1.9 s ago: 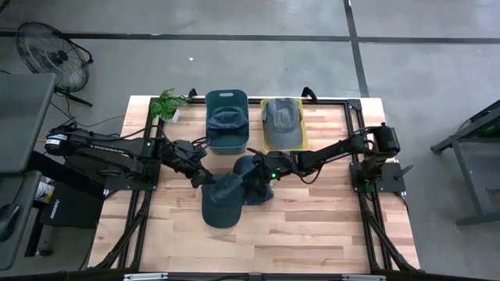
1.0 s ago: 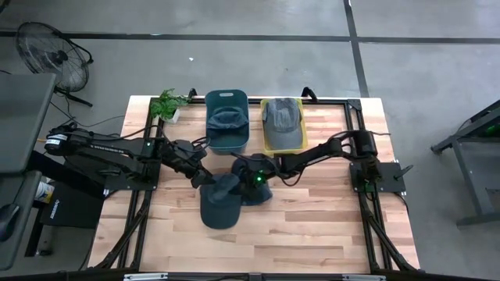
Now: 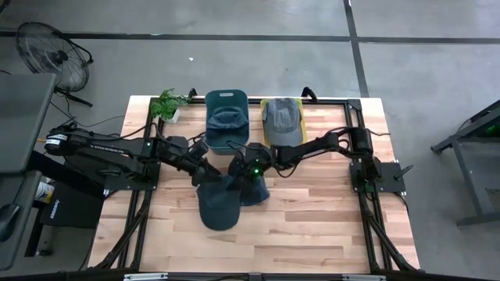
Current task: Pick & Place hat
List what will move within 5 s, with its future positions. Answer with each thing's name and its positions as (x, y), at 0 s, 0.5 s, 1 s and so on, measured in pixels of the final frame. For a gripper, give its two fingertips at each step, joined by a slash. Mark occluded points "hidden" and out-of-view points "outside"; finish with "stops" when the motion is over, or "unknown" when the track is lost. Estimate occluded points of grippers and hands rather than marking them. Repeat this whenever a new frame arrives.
dark teal baseball cap: (219, 202) (229, 188) (239, 174) (246, 136) (251, 105) (257, 86) stops
robot's left gripper: (220, 174)/(221, 180) (222, 171)/(222, 177) (218, 154)/(216, 161) (218, 143)/(218, 150) (214, 130)/(216, 131) (223, 124)/(223, 122) (236, 124)/(234, 121) (251, 117)/(249, 114) (255, 114)/(254, 111) (256, 116)/(255, 113) (252, 112)/(252, 109)
robot's right gripper: (227, 190)/(227, 189) (227, 185)/(227, 185) (239, 167)/(239, 167) (250, 130)/(250, 130) (256, 98)/(256, 98) (265, 77)/(265, 77) (264, 77)/(264, 77) (262, 80)/(262, 80) (261, 82)/(261, 82) (264, 74)/(264, 74) (264, 73)/(264, 73)

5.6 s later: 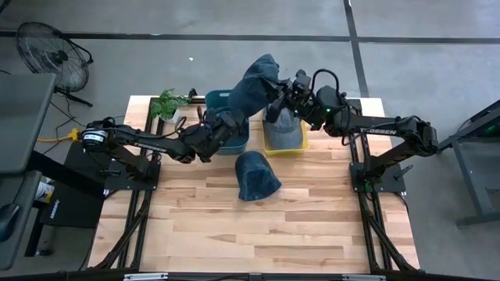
dark teal baseball cap: (254, 87) (252, 91) (250, 94) (252, 98) (260, 100) (266, 107) (266, 116) (265, 120) (264, 127) (262, 131) (264, 127)
robot's left gripper: (248, 109)/(249, 106) (248, 107)/(247, 104) (251, 108)/(251, 108) (252, 110)/(252, 110) (256, 109)/(256, 109) (260, 118)/(259, 117) (253, 120)/(253, 120) (254, 122)/(254, 122) (252, 132)/(252, 132) (251, 134)/(251, 134) (251, 136)/(250, 135)
robot's right gripper: (262, 77)/(262, 77) (258, 86)/(258, 86) (257, 89)/(257, 89) (261, 90)/(264, 85) (282, 97)/(287, 85) (304, 108)/(308, 95) (296, 120)/(299, 105) (285, 120)/(288, 106) (274, 115)/(277, 102) (275, 120)/(276, 113) (278, 115)/(278, 115)

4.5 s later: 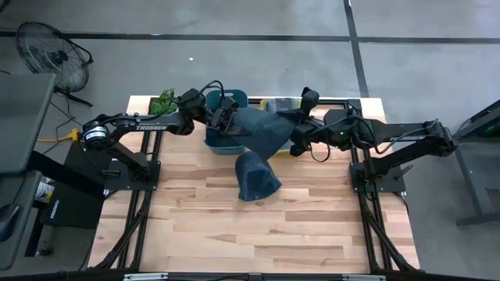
dark teal baseball cap: (262, 131) (264, 127) (265, 123) (261, 121) (250, 122) (240, 122) (233, 108) (231, 97) (230, 94) stops
robot's left gripper: (251, 134)/(251, 134) (251, 136)/(250, 135) (249, 134)/(246, 134) (234, 114)/(229, 114) (213, 116)/(206, 118) (216, 115)/(212, 119) (217, 110)/(216, 117) (221, 116)/(221, 125) (219, 110)/(221, 120) (223, 105)/(226, 114) (218, 99)/(224, 109)
robot's right gripper: (275, 120)/(276, 113) (278, 115)/(278, 115) (282, 110)/(282, 110) (286, 110)/(287, 110) (270, 121)/(270, 121) (248, 104)/(248, 104) (243, 86)/(243, 86) (242, 79)/(242, 79) (241, 80)/(241, 80) (242, 78)/(242, 78) (244, 74)/(244, 74)

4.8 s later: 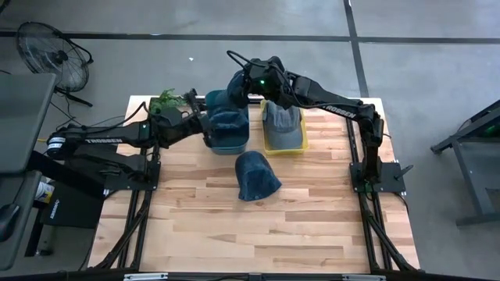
dark teal baseball cap: (230, 91) (228, 89) (226, 90) (226, 92) (225, 94) (226, 99) (227, 104) (229, 108) (230, 111) (231, 114) (232, 115)
robot's left gripper: (221, 104)/(225, 113) (219, 95)/(228, 111) (228, 92)/(240, 109) (226, 86)/(240, 101) (214, 80)/(231, 92) (212, 79)/(228, 91) (207, 78)/(223, 90) (212, 84)/(226, 96) (218, 87)/(232, 100) (227, 93)/(239, 108) (226, 94)/(237, 106)
robot's right gripper: (244, 74)/(244, 74) (244, 71)/(244, 71) (241, 70)/(241, 70) (241, 71)/(241, 71) (239, 78)/(239, 78) (239, 86)/(239, 86) (241, 98)/(241, 98) (243, 97)/(243, 97) (241, 101)/(241, 101) (238, 107)/(238, 107) (235, 108)/(235, 108)

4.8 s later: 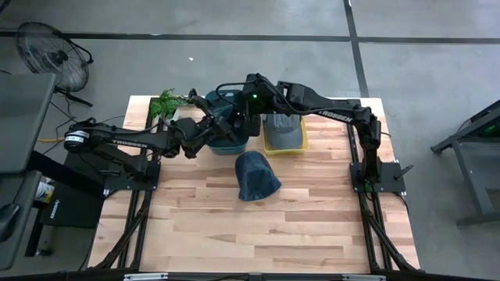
dark teal baseball cap: (232, 115) (232, 115) (231, 115) (234, 107) (233, 98) (228, 96) (228, 99) (230, 104) (230, 106) stops
robot's left gripper: (227, 93)/(238, 108) (231, 99)/(233, 102) (228, 99)/(228, 99) (225, 94)/(225, 94) (223, 81)/(223, 81) (222, 77)/(222, 77) (222, 83)/(222, 83) (227, 91)/(227, 91) (223, 94)/(223, 94) (227, 99)/(227, 99) (229, 105)/(229, 105)
robot's right gripper: (235, 108)/(235, 108) (234, 108)/(234, 108) (235, 108)/(235, 105) (248, 100)/(253, 88) (259, 103)/(264, 92) (260, 105)/(265, 94) (260, 106)/(265, 94) (258, 109)/(264, 97) (257, 110)/(263, 99) (254, 113)/(260, 102) (254, 114)/(259, 102)

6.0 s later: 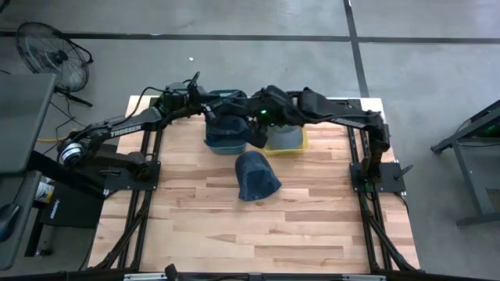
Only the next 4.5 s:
dark teal baseball cap: (229, 113) (228, 113) (228, 114) (227, 115) (227, 121) stops
robot's left gripper: (220, 96)/(224, 103) (212, 100)/(215, 107) (212, 119)/(213, 124) (208, 127)/(207, 132) (202, 127)/(201, 133) stops
robot's right gripper: (249, 123)/(253, 112) (246, 110)/(246, 109) (243, 88)/(243, 88) (240, 93)/(240, 93) (238, 112)/(238, 112) (236, 131)/(236, 131) (239, 129)/(239, 129) (249, 134)/(249, 134) (260, 154)/(260, 154) (262, 170)/(262, 169)

